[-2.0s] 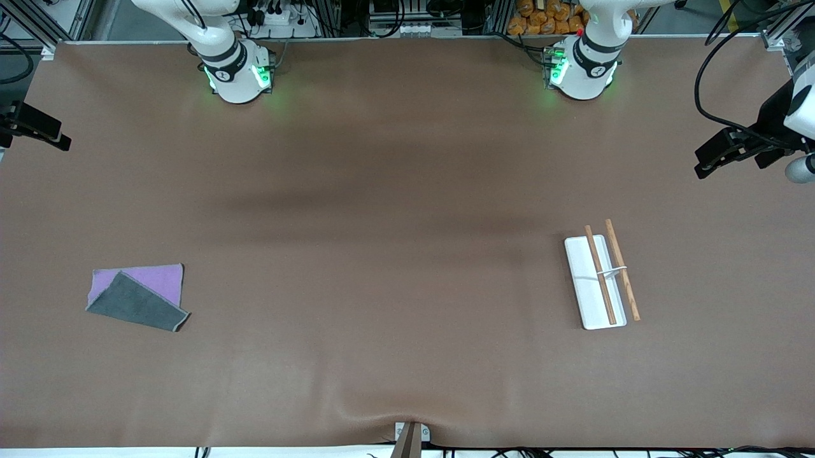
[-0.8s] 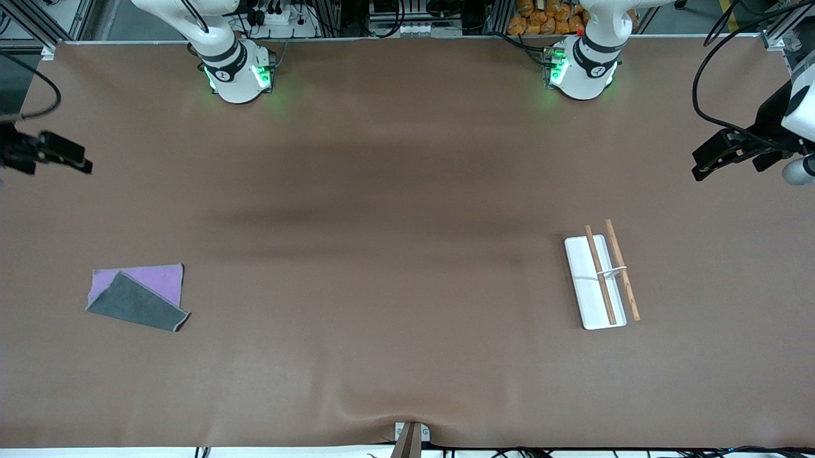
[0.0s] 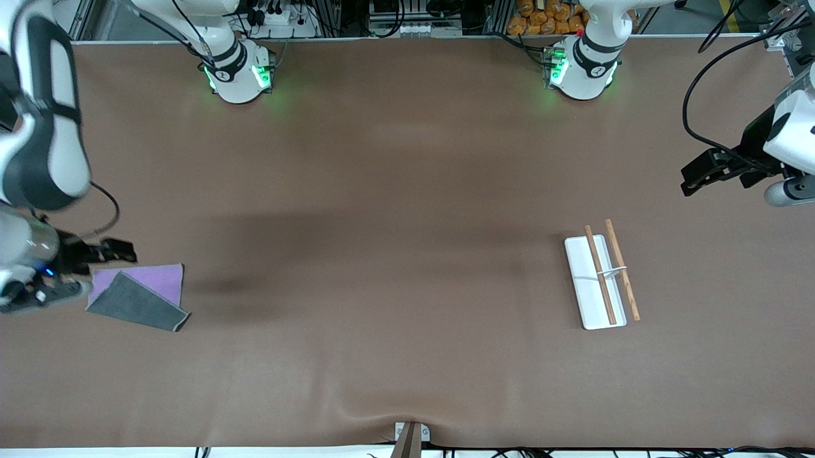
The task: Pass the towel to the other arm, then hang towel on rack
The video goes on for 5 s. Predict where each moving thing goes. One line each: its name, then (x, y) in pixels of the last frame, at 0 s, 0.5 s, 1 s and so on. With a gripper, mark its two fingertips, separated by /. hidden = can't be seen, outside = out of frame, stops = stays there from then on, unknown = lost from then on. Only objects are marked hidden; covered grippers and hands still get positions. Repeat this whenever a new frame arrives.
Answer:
purple and grey towel: (140, 294) (140, 294) (140, 294) (140, 294) (140, 294) (140, 294) (140, 294) (143, 295) (147, 294) (168, 303) (252, 296)
robot's left gripper: (686, 191)/(740, 183) (675, 197)/(727, 190) (672, 199)/(725, 192) (671, 200)/(723, 193) (670, 200)/(722, 193) (669, 200)/(721, 193) (669, 200)/(721, 193) (669, 200)/(720, 193) (668, 200)/(720, 194) (644, 201)/(695, 193) (606, 209)/(651, 197)
robot's right gripper: (88, 267)/(132, 256) (124, 320)/(161, 298) (131, 331)/(160, 302) (130, 323)/(156, 296) (141, 334)/(167, 307) (146, 332)/(171, 304) (149, 330)/(174, 303) (161, 321)/(167, 314) (169, 310)/(171, 308) (174, 304)/(176, 302) (251, 294)/(253, 291)

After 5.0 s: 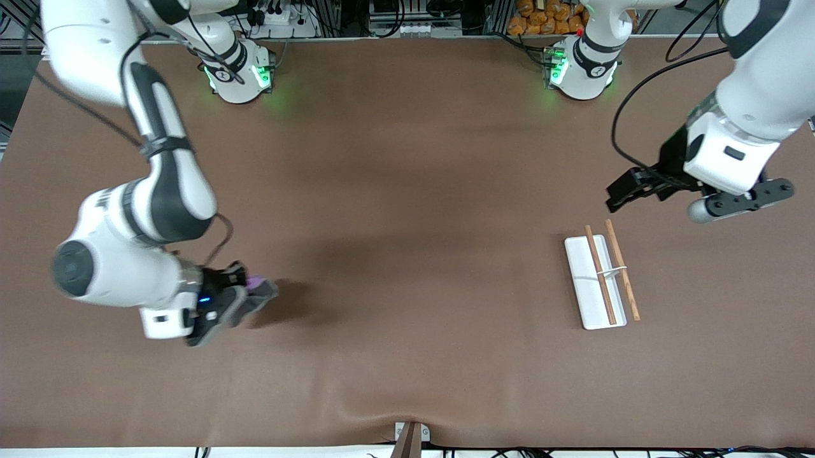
purple and grey towel: (248, 298) (331, 267) (396, 237) (437, 219) (448, 209) (447, 209) (446, 209) (446, 209) (445, 209) (444, 209) (472, 205)
robot's left gripper: (609, 208)/(654, 197) (558, 214)/(597, 200) (518, 209)/(548, 194) (491, 211)/(509, 193) (490, 222)/(501, 207) (479, 224)/(489, 210) (462, 221)/(472, 207) (461, 219)/(469, 208) (460, 214)/(464, 209) (463, 212)/(464, 212) (488, 198)/(489, 197)
robot's right gripper: (246, 295)/(248, 292) (330, 267)/(332, 265) (395, 233)/(398, 231) (445, 210)/(448, 209) (455, 202)/(457, 200) (454, 202)/(457, 200) (454, 202)/(457, 200) (454, 202)/(457, 200) (454, 202)/(457, 200) (455, 201)/(458, 199) (473, 192)/(475, 190)

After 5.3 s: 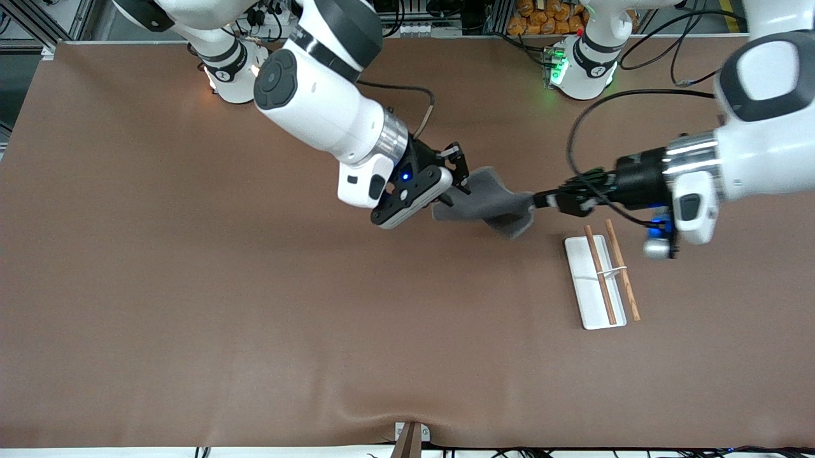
purple and grey towel: (488, 204) (571, 246) (542, 233) (585, 260) (588, 268) (602, 266) (604, 266) (606, 266) stops
robot's left gripper: (531, 200)/(532, 200) (563, 200)/(563, 200) (584, 215)/(585, 215) (609, 236)/(609, 236) (622, 242)/(623, 243) (653, 248)/(653, 248) (673, 250)/(674, 250) (680, 251)/(681, 251) (691, 250)/(692, 251) stops
robot's right gripper: (458, 199)/(471, 190) (429, 211)/(469, 183) (366, 235)/(409, 213) (242, 245)/(286, 235) (140, 221)/(192, 213) (61, 177)/(118, 175) (8, 142)/(63, 141) (24, 129)/(76, 130) (22, 133)/(74, 135) stops

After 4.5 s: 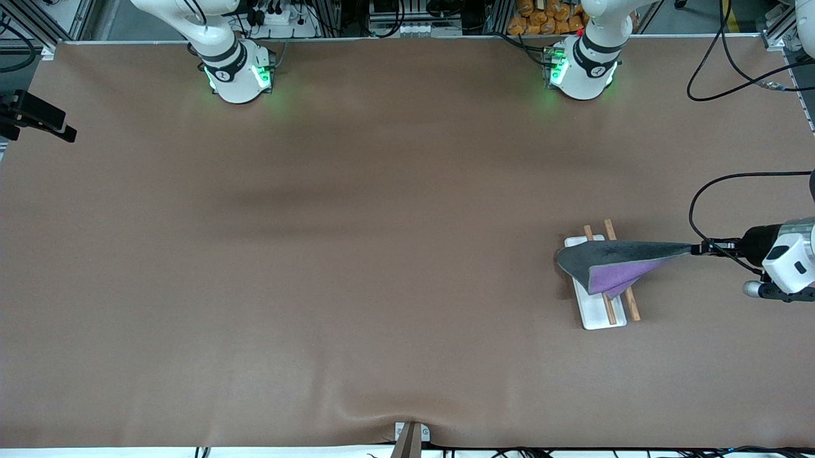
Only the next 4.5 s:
robot's left gripper: (694, 250)/(695, 250) (692, 251)/(695, 251) (690, 253)/(710, 254) (719, 253)/(756, 255) (745, 224)/(797, 229) (731, 210)/(787, 215) (716, 191)/(771, 189) (708, 183)/(764, 180) (699, 166)/(755, 164) (699, 150)/(755, 148)
robot's right gripper: (22, 134)/(75, 136) (24, 135)/(78, 136) (3, 129)/(57, 133) (5, 127)/(60, 131) (5, 124)/(59, 129) (4, 124)/(59, 129) (7, 127)/(61, 131) (2, 127)/(56, 132) stops

